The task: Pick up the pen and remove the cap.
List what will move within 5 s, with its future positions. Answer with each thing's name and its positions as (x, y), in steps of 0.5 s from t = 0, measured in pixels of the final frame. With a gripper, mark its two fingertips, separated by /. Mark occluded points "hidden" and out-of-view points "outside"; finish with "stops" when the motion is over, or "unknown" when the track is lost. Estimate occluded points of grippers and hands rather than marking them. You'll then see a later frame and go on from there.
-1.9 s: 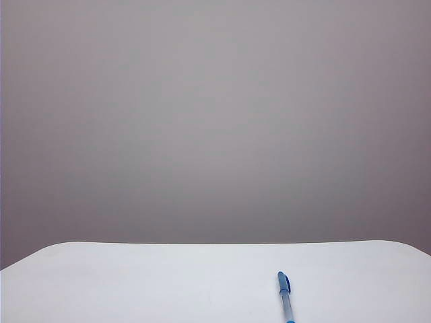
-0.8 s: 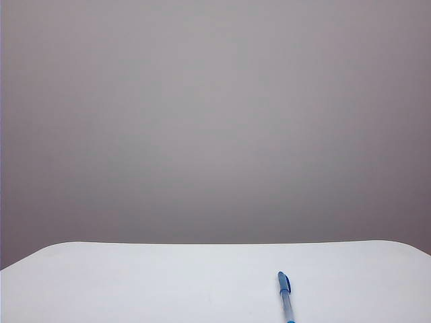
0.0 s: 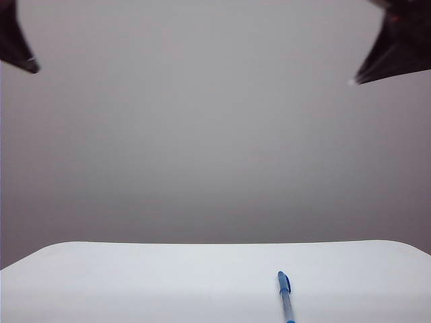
blue pen: (287, 299) (287, 299) (287, 299) (287, 299) (287, 299) (277, 301) (273, 294) (249, 172) (243, 30) hidden hidden
clear and blue pen cap: (284, 282) (284, 282) (284, 282) (284, 282) (284, 282) (268, 283) (260, 276) (234, 159) (228, 20) hidden hidden
robot's left gripper: (36, 71)/(36, 71) (72, 91)/(72, 90) (82, 91)/(100, 85) (81, 93)/(96, 89) (81, 94)/(96, 89) (79, 95)/(95, 90) (79, 95)/(95, 90) (101, 80)/(127, 63) (155, 5)/outside outside outside
robot's right gripper: (354, 78)/(354, 78) (313, 164)/(314, 164) (270, 214)/(324, 221) (259, 274)/(319, 281) (265, 291)/(320, 297) (268, 310)/(285, 312) (276, 307)/(279, 307) (245, 176)/(248, 176) outside outside outside

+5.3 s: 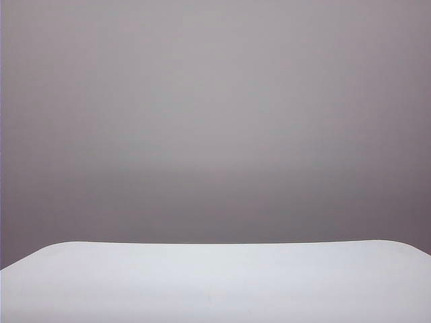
blue pen: hidden hidden hidden (216, 8) (218, 10) (215, 13) (212, 16) (214, 34) (220, 65) (252, 100) (292, 183)
clear and blue pen cap: hidden hidden hidden hidden hidden hidden hidden hidden hidden (120, 61) (112, 82)
robot's left gripper: outside outside outside outside outside outside outside outside outside (144, 34)/(146, 32) (134, 88)/(137, 87)
robot's right gripper: outside outside outside outside outside outside (209, 7)/(211, 8) (209, 15)/(211, 15) (220, 60)/(222, 61) (255, 92)/(257, 92) (295, 176)/(297, 175)

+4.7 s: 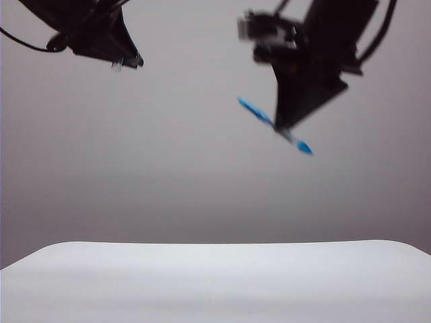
blue pen: (275, 127) (305, 227) (333, 266) (339, 280) (347, 294) (355, 304) (363, 302) (359, 303) stops
clear and blue pen cap: (120, 61) (107, 99) (110, 164) (106, 232) (106, 260) (113, 267) (132, 286) (143, 293) stops
robot's left gripper: (136, 67)/(139, 66) (127, 111)/(130, 110) (129, 174)/(131, 173) (122, 258)/(125, 257) (122, 273)/(125, 272) (122, 273)/(126, 272) (122, 273)/(139, 266) (123, 272)/(149, 259) (105, 187)/(120, 182) (21, 46)/(26, 44) outside
robot's right gripper: (279, 129)/(281, 129) (308, 227)/(309, 227) (337, 274)/(339, 274) (336, 275)/(338, 275) (359, 305)/(361, 304) (350, 312)/(366, 306) (343, 311)/(371, 301) (335, 288)/(363, 279) (342, 194)/(356, 192) (413, 67)/(421, 69) outside

